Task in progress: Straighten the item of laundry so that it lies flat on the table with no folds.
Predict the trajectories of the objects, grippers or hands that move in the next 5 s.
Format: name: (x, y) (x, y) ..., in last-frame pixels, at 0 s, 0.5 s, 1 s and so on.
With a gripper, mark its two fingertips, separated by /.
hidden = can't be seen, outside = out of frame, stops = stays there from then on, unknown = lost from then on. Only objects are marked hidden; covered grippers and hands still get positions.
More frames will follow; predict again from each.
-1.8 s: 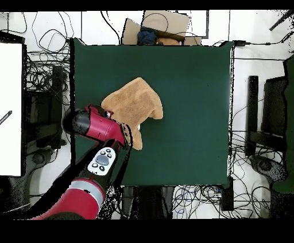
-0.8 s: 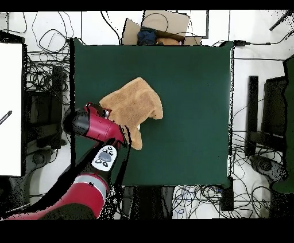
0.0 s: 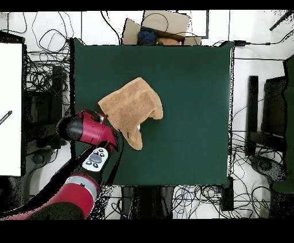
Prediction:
gripper: (96, 112)/(104, 114) (99, 112)/(107, 114) (99, 111)/(107, 112) (100, 110)/(107, 112) (100, 110)/(107, 111) (100, 110)/(107, 111) (100, 109)/(108, 110) (100, 108)/(108, 109) (101, 107)/(108, 108) (101, 105)/(109, 106) (102, 104)/(108, 105)

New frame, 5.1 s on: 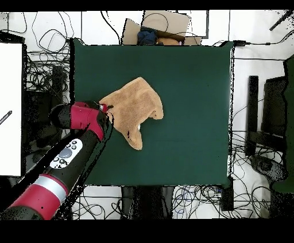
tan towel: (132, 109) (135, 107) (136, 106) (130, 109) (115, 113) (108, 114) (107, 114) (108, 111) (111, 109) (111, 109) (114, 108)
gripper: (102, 104)/(108, 104) (109, 95)/(109, 95) (109, 94)/(109, 94) (100, 102)/(100, 102) (79, 122)/(79, 122) (74, 122)/(74, 122) (75, 120)/(75, 120) (80, 118)/(80, 118) (100, 123)/(100, 123) (96, 128)/(96, 128) (118, 119)/(118, 119)

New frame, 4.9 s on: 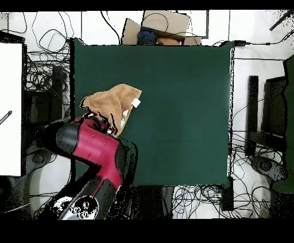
tan towel: (113, 108) (126, 111) (137, 113) (139, 114) (142, 113) (145, 112) (149, 110) (152, 109) (154, 108) (155, 106) (157, 104)
gripper: (115, 120)/(115, 120) (157, 118)/(157, 118) (168, 118)/(168, 118) (169, 115)/(169, 115) (174, 112)/(174, 112) (177, 108)/(177, 108) (181, 102)/(181, 102) (184, 98)/(184, 98) (185, 95)/(185, 95) (184, 89)/(184, 89) (184, 84)/(184, 84)

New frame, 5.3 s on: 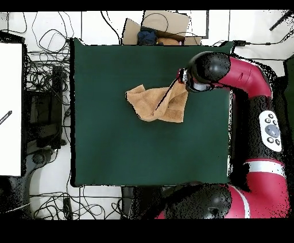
tan towel: (159, 102) (162, 97) (165, 93) (168, 89) (169, 85) (170, 82) (171, 79) (171, 75) (171, 74) (171, 72) (171, 70)
gripper: (185, 81)/(185, 81) (189, 75)/(189, 75) (191, 69)/(191, 69) (192, 66)/(192, 66) (190, 60)/(190, 60) (192, 57)/(192, 57) (193, 53)/(193, 53) (190, 47)/(190, 47) (187, 45)/(187, 45) (188, 44)/(188, 44) (188, 41)/(188, 41)

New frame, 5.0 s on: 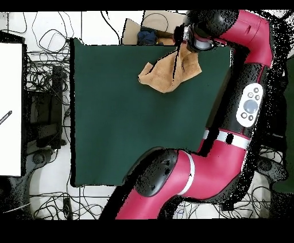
tan towel: (171, 70) (171, 66) (170, 63) (167, 52) (164, 39) (171, 43) (174, 49) (175, 53) (174, 56) (173, 60) (172, 66)
gripper: (188, 41)/(188, 41) (185, 36)/(185, 36) (183, 32)/(183, 32) (186, 18)/(186, 18) (187, 26)/(187, 26) (185, 34)/(185, 34) (188, 43)/(188, 43) (182, 53)/(182, 53) (179, 62)/(179, 62) (177, 71)/(177, 71) (169, 80)/(169, 80)

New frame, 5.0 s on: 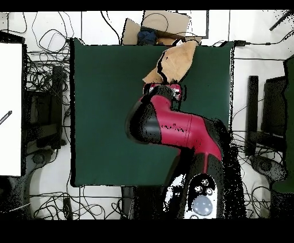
tan towel: (172, 66) (170, 72) (168, 74) (164, 80) (160, 84) (157, 87) (154, 91) (150, 96) (145, 99) stops
gripper: (169, 80)/(169, 80) (163, 87)/(163, 87) (156, 91)/(156, 91) (152, 95)/(152, 95) (142, 101)/(142, 101) (135, 103)/(135, 103) (130, 106)/(130, 106) (123, 108)/(123, 108) (115, 111)/(115, 111) (117, 112)/(117, 112) (130, 108)/(130, 108)

